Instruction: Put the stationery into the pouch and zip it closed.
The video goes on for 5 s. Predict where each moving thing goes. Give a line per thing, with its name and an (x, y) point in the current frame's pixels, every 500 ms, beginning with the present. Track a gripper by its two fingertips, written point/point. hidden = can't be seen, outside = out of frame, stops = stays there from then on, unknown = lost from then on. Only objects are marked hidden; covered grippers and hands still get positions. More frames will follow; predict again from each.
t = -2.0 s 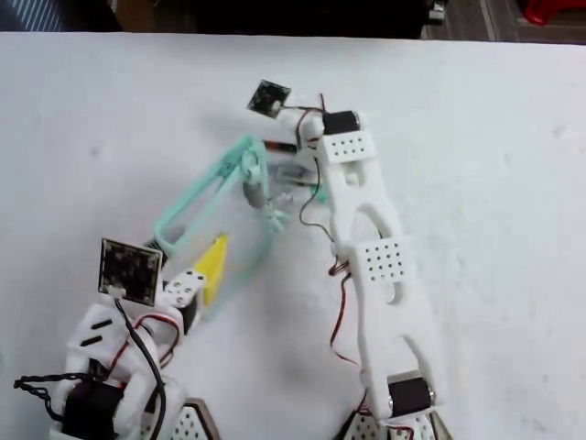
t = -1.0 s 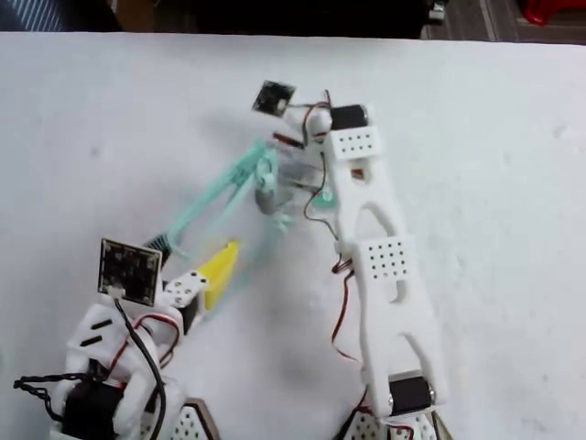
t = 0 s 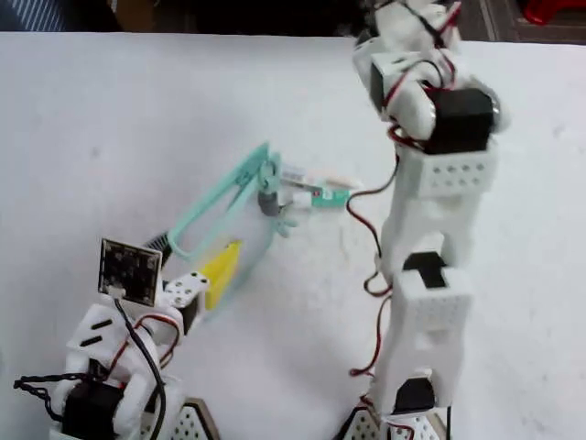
translucent teal zip pouch: (229, 226) (229, 226) (229, 226) (229, 226) (229, 226) (229, 226) (229, 226) (229, 226) (220, 225) (154, 215) (154, 215)
black and orange pen: (403, 55) (366, 89) (330, 123) (226, 84) (164, 129) (182, 161) (213, 228) (220, 245) (211, 249) (153, 240) (153, 240)
left gripper: (242, 241)/(188, 226) (242, 240)/(188, 226) (242, 239)/(188, 226) (249, 245)/(188, 225) (250, 247)/(190, 225) (250, 247)/(190, 225) (250, 247)/(190, 225) (249, 247)/(190, 225) (228, 234)/(185, 225) (149, 213)/(99, 226) (149, 213)/(99, 226)
right gripper: (396, 62)/(408, 55) (358, 100)/(373, 91) (319, 138)/(338, 126) (217, 103)/(232, 93) (157, 142)/(173, 131) (174, 170)/(188, 159) (190, 193)/(224, 157) (198, 197)/(241, 150) (311, 93)/(379, 63) (287, 158)/(327, 134) (277, 183)/(309, 158)

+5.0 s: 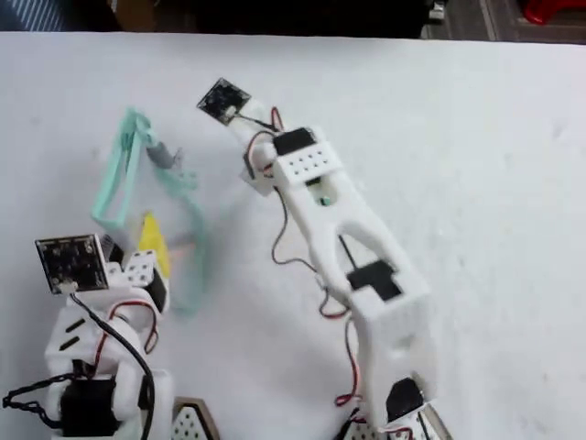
translucent teal zip pouch: (154, 215) (154, 215) (183, 216) (205, 222) (215, 227) (222, 229) (230, 226) stops
black and orange pen: (153, 240) (153, 240) (179, 241) (202, 246) (212, 252) (216, 254) hidden hidden hidden hidden hidden
white and pale pink pen: (319, 177) (319, 177) hidden hidden hidden hidden (201, 125) (202, 132) (207, 151) (215, 173) (223, 195)
green and white glue stick: (325, 198) (325, 198) (325, 215) (325, 215) (325, 215) (325, 215) hidden hidden hidden hidden hidden
left gripper: (149, 213)/(99, 226) (151, 213)/(100, 226) (185, 219)/(140, 222) (209, 227)/(174, 225) (220, 230)/(191, 229) (232, 236)/(199, 231) (253, 249)/(202, 233) (262, 255)/(203, 234) (263, 257)/(203, 234) stops
right gripper: (277, 183)/(309, 158) (286, 187)/(304, 162) (289, 181)/(297, 167) (281, 146)/(293, 134) (284, 99)/(301, 87) (264, 99)/(288, 85) (214, 112)/(244, 92) (194, 125)/(225, 103) (195, 143)/(224, 122) (197, 165)/(224, 146) (199, 187)/(224, 170)

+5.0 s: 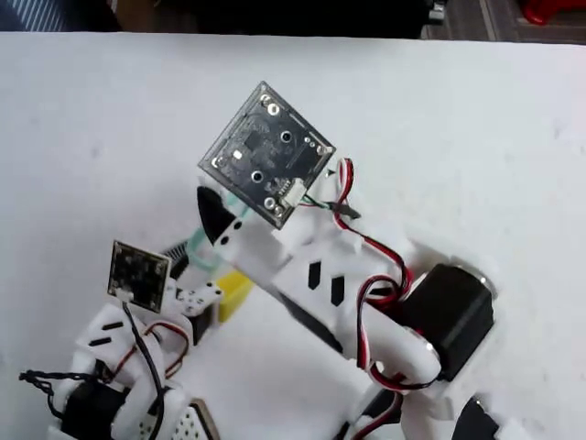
translucent teal zip pouch: (233, 225) (230, 227) (219, 227) (205, 225) (191, 221) (191, 221) (199, 223) (221, 229) (227, 229) stops
white and pale pink pen: (223, 195) hidden hidden (220, 257) (213, 251) (213, 251) (217, 253) hidden hidden hidden hidden
clear pencil lead case: hidden hidden hidden (287, 193) (287, 193) hidden hidden hidden (239, 183) (208, 191) (193, 199)
left gripper: (266, 260)/(203, 234) (266, 260)/(203, 234) (247, 242)/(172, 229) (224, 220)/(134, 223) (201, 210)/(125, 226) (201, 210)/(125, 226) (217, 215)/(138, 227) (257, 249)/(192, 232) (263, 262)/(203, 235) stops
right gripper: (199, 187)/(224, 170) (200, 185)/(241, 153) (237, 177)/(277, 149) (283, 169)/(318, 149) (284, 198)/(310, 176) (288, 204)/(303, 185) (301, 162)/(312, 149) (294, 137)/(308, 123) (215, 185)/(235, 158) (182, 192)/(203, 167) (168, 202)/(189, 179)

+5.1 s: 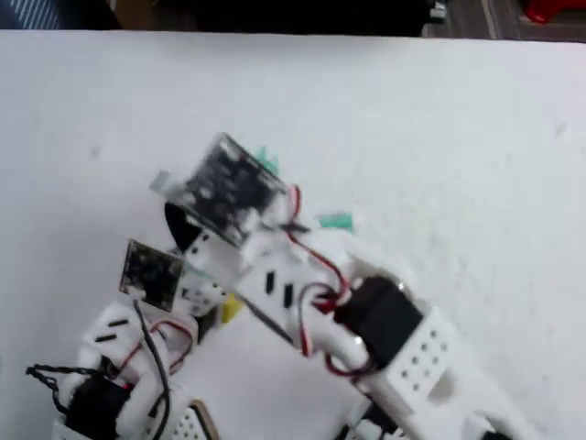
translucent teal zip pouch: (227, 231) (222, 229) (226, 231) (226, 231) (226, 231) (225, 230) (224, 230) (209, 226) (194, 222) (190, 221) (196, 222)
clear pencil lead case: (190, 201) (195, 204) (216, 205) (214, 205) (211, 205) hidden hidden hidden hidden hidden hidden
left gripper: (261, 263)/(203, 236) (248, 259)/(195, 235) (251, 259)/(197, 234) (251, 259)/(197, 234) (251, 259)/(197, 234) (251, 259)/(197, 234) (253, 253)/(195, 233) (225, 234)/(176, 226) (201, 222)/(158, 222) (197, 221)/(154, 222) (206, 225)/(164, 223)
right gripper: (166, 203)/(186, 181) (171, 202)/(190, 183) (189, 204)/(234, 151) (184, 201)/(220, 157) (183, 199)/(209, 173) (202, 196)/(249, 149) (276, 162)/(329, 127) (321, 182)/(364, 159) (320, 227)/(348, 197) (317, 237)/(331, 209) (322, 219)/(333, 197)

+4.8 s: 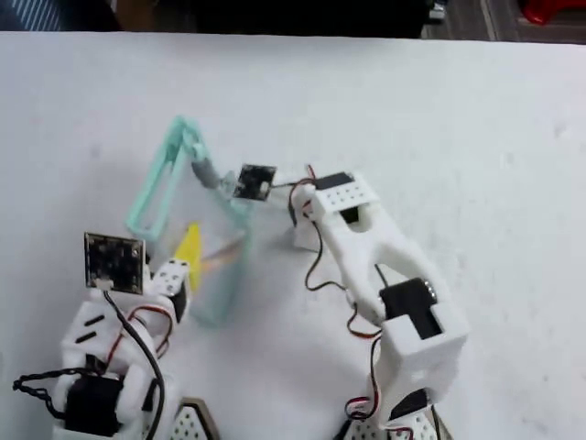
translucent teal zip pouch: (190, 221) (205, 223) (221, 225) (231, 225) (231, 227) (229, 227) (224, 227) (223, 226) (228, 227) (226, 227) (223, 226)
green and white glue stick: hidden hidden (339, 158) (291, 157) (239, 181) (207, 195) (211, 204) (218, 218) hidden hidden (209, 236)
left gripper: (197, 221)/(154, 222) (220, 231)/(179, 226) (246, 247)/(201, 232) (265, 263)/(211, 238) (264, 267)/(211, 238) (260, 267)/(207, 238) (253, 263)/(199, 235) (253, 260)/(198, 234) (260, 264)/(205, 235) (259, 262)/(202, 235) (256, 257)/(197, 234)
right gripper: (315, 236)/(322, 214) (333, 192)/(348, 173) (317, 152)/(344, 134) (254, 144)/(291, 122) (201, 174)/(230, 149) (170, 187)/(197, 164) (185, 183)/(227, 155) (201, 188)/(255, 149) (192, 192)/(239, 163) (200, 197)/(233, 175) (212, 202)/(229, 187)

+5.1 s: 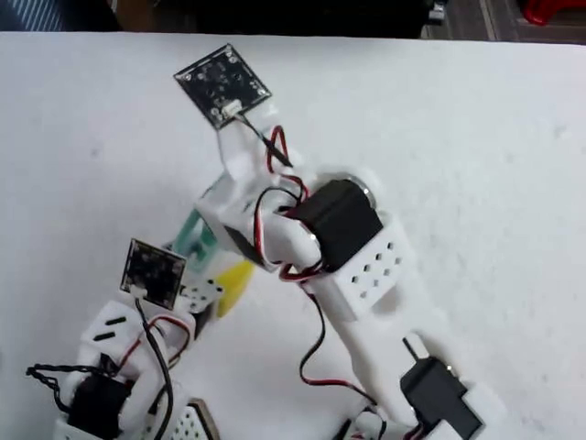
translucent teal zip pouch: (223, 225) (221, 226) (223, 227) (234, 231) (245, 234) (251, 235) (250, 236) (249, 236) (262, 226) (269, 226) (267, 242)
green and white glue stick: (209, 236) hidden hidden hidden hidden hidden hidden hidden hidden (263, 298) hidden
left gripper: (255, 257)/(196, 234) (256, 264)/(197, 236) (257, 268)/(200, 238) (254, 259)/(209, 238) (252, 250)/(218, 238) (254, 250)/(225, 236) (255, 251)/(227, 235) (255, 252)/(229, 234) (255, 264)/(219, 242) (250, 260)/(204, 239) (238, 234)/(184, 218)
right gripper: (214, 203)/(228, 190) (205, 197)/(218, 186) (201, 193)/(214, 184) (219, 194)/(231, 186) (237, 195)/(247, 189) (241, 195)/(252, 190) (236, 204)/(246, 198) (230, 214)/(240, 206) (265, 198)/(275, 191) (281, 195)/(291, 188) (267, 214)/(276, 203)

